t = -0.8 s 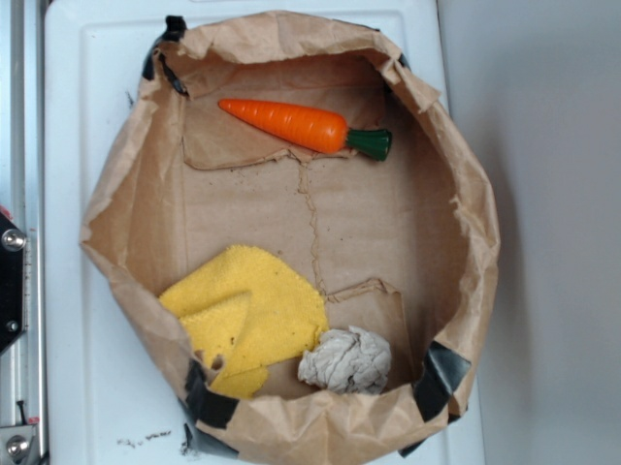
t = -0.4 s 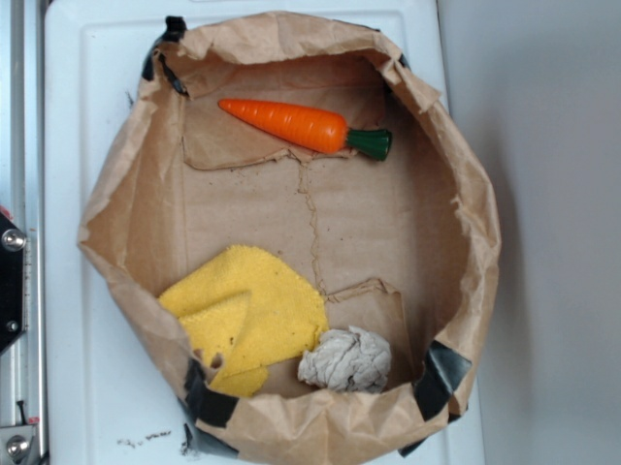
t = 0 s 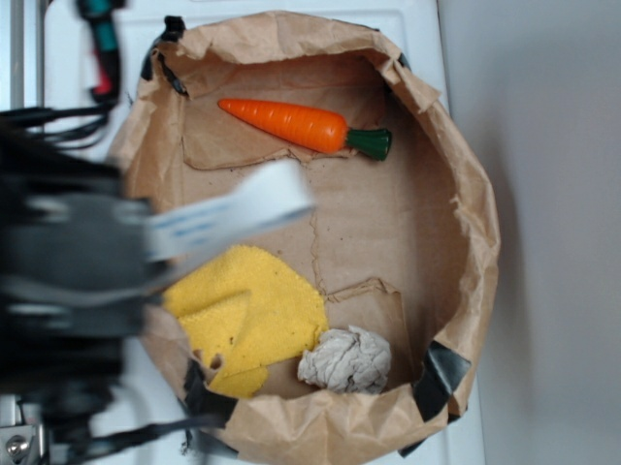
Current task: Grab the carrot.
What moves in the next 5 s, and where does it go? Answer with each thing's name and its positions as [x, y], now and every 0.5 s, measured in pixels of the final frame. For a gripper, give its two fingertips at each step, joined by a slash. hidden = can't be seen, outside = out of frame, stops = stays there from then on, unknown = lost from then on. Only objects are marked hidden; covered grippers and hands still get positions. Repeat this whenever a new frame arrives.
orange toy carrot: [305, 127] [305, 127] [305, 127] [305, 127] [305, 127] [305, 127] [308, 131] [293, 140] [275, 140] [270, 129] [266, 118]
black robot gripper: outside outside [266, 209]/[320, 70] [272, 209]/[324, 71] [300, 209]/[343, 79] [328, 209]/[362, 86] [348, 208]/[378, 92] [320, 195]/[350, 93] [307, 183]/[333, 107] [294, 159]/[316, 97] [295, 147]/[318, 76]

